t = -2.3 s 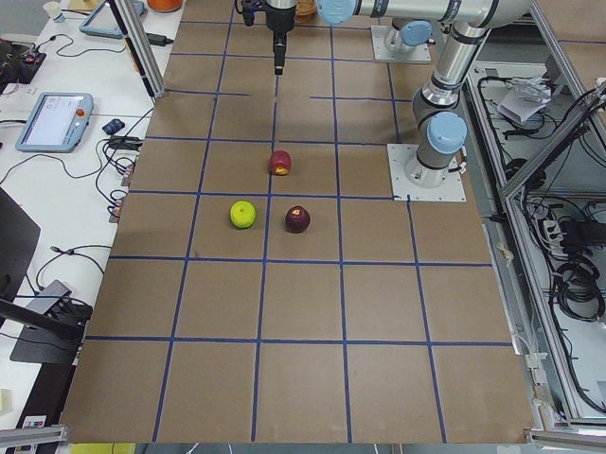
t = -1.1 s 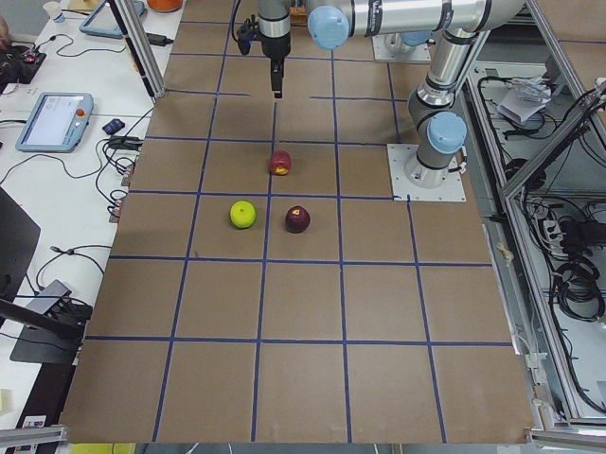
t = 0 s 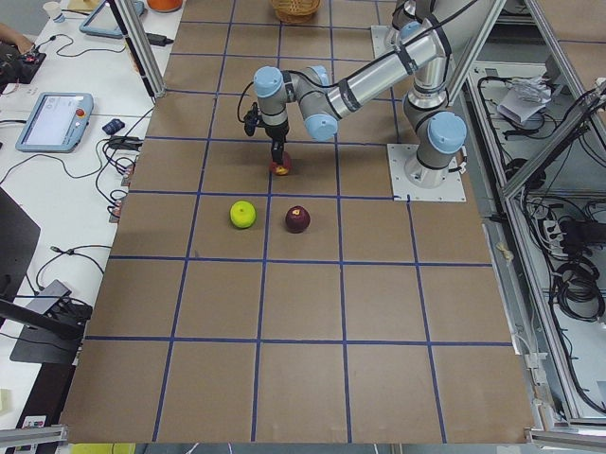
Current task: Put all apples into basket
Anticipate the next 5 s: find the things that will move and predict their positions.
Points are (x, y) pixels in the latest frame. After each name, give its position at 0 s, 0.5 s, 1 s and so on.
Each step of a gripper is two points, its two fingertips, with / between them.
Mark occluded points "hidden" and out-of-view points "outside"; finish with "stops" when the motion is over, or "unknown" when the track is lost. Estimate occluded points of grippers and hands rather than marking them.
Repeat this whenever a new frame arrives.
red-yellow apple: (280, 163) (280, 163) (277, 150) (268, 106) (266, 89) (269, 90) (269, 90) (269, 90) (269, 90) (268, 86) (264, 66)
robot's left gripper: (281, 164)/(283, 144) (283, 172)/(285, 152) (277, 165)/(278, 151) (267, 115)/(267, 101) (271, 86)/(271, 73) (270, 93)/(270, 80) (265, 92)/(265, 74) (265, 110)/(264, 93) (282, 158)/(281, 139) (296, 202)/(294, 180) (297, 222)/(298, 198)
robot's right gripper: outside outside outside outside outside outside outside (266, 32)/(266, 20) (264, 76)/(265, 64) (267, 93)/(267, 80) (266, 94)/(266, 84)

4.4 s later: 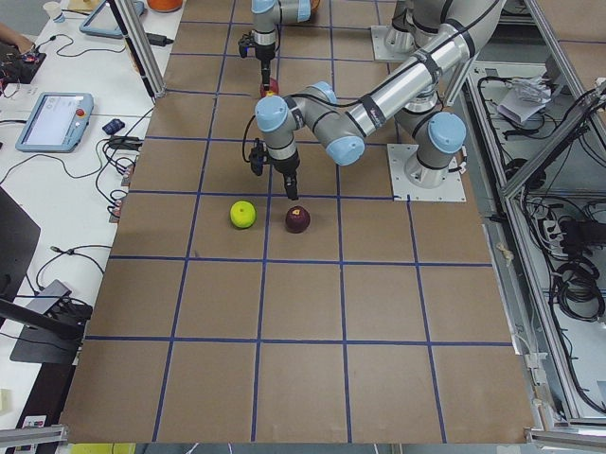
red-yellow apple: (269, 90) (265, 70) (261, 51) (261, 29) hidden hidden hidden (291, 2) stops
dark red apple: (297, 219) (297, 219) (297, 219) (295, 213) (289, 199) (278, 167) (270, 117) (268, 88) stops
robot's left gripper: (295, 199)/(294, 176) (297, 219)/(298, 196) (296, 226)/(297, 202) (299, 231)/(300, 207) (296, 222)/(297, 202) (277, 173)/(278, 154) (267, 115)/(266, 99) (270, 98)/(269, 83) (270, 97)/(268, 80) (252, 110)/(250, 91) (251, 175)/(251, 154)
robot's right gripper: (267, 91)/(267, 78) (267, 95)/(267, 84) (259, 68)/(261, 59) (264, 14)/(264, 5) outside outside outside outside outside (277, 20)/(274, 10) (268, 57)/(268, 45)

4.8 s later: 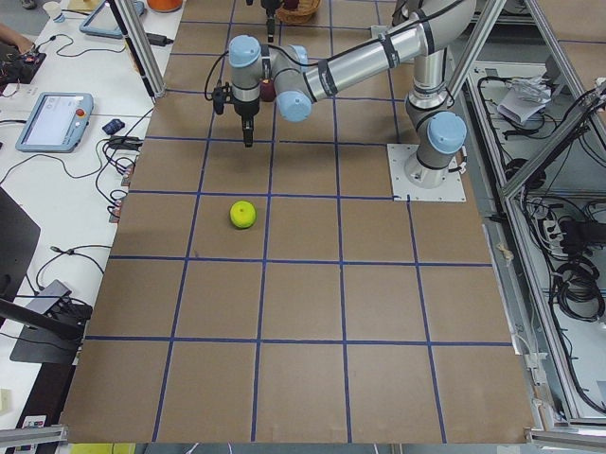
green apple: (242, 215) (242, 213) (241, 212) (240, 211) (239, 210) (237, 183) (236, 155) (247, 113) (258, 99) (269, 85) (269, 86)
robot's left gripper: (249, 149)/(248, 129) (255, 206)/(256, 184) (252, 219)/(253, 196) (245, 222)/(247, 199) (239, 222)/(242, 199) (237, 219)/(239, 198) (236, 177)/(237, 157) (251, 118)/(249, 101) (270, 91)/(267, 77) (272, 93)/(270, 78) (261, 90)/(261, 73)
robot's right gripper: (271, 45)/(271, 34) (267, 76)/(268, 63) (267, 90)/(267, 76) (266, 98)/(266, 84) (264, 94)/(265, 82) (259, 50)/(259, 39) (276, 13)/(273, 3) (291, 1)/outside (293, 0)/outside outside (279, 19)/(276, 8)

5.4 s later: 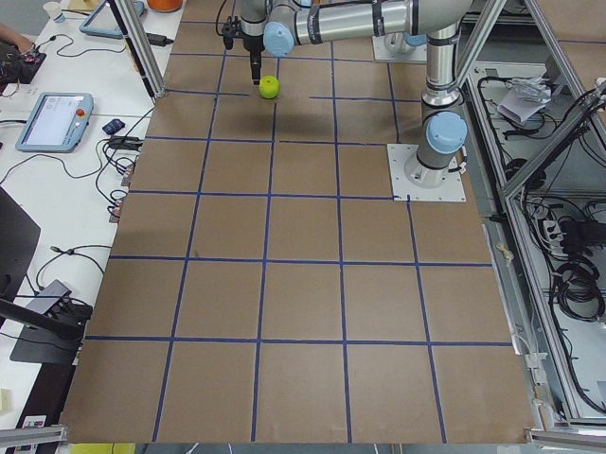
robot's left gripper: (257, 85)/(257, 66) (279, 74)/(279, 55) (293, 75)/(293, 56) (286, 74)/(285, 55) stops
robot's right gripper: (271, 42)/(273, 31) (265, 74)/(269, 61) (266, 89)/(270, 75) (266, 96)/(269, 82) (262, 85)/(263, 73) (258, 30)/(255, 18) outside outside outside outside outside

